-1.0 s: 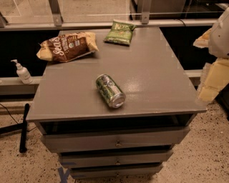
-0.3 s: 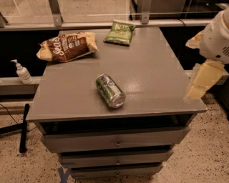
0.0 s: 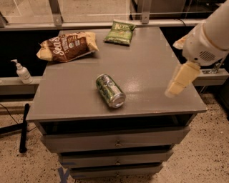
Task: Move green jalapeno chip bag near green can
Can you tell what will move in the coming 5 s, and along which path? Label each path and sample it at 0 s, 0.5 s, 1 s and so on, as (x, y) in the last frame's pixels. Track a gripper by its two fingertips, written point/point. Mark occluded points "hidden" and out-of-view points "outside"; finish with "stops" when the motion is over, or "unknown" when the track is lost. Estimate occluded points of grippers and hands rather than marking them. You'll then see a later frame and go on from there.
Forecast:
robot gripper: (169, 94)/(175, 45) (149, 74)/(165, 34) (139, 63)/(160, 29) (134, 56)/(157, 27) (125, 49)/(150, 25) (117, 45)/(141, 27) (114, 45)/(136, 30) (114, 46)/(135, 30) (115, 46)/(133, 31) (119, 42)/(128, 35) (123, 40)/(127, 36)

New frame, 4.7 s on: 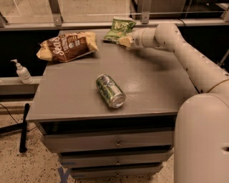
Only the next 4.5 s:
green jalapeno chip bag: (120, 31) (124, 31) (131, 30) (136, 35) (139, 43) (138, 53) (130, 62) (125, 69) (125, 74) (125, 76)
robot gripper: (120, 41)/(126, 36) (125, 39)/(128, 36) (132, 37)/(134, 35) (141, 42)/(144, 38) (149, 51)/(151, 47) (152, 62)/(154, 56) (147, 70)/(148, 65) (144, 76)/(145, 70) (143, 82)/(142, 71) (147, 90)/(143, 67)

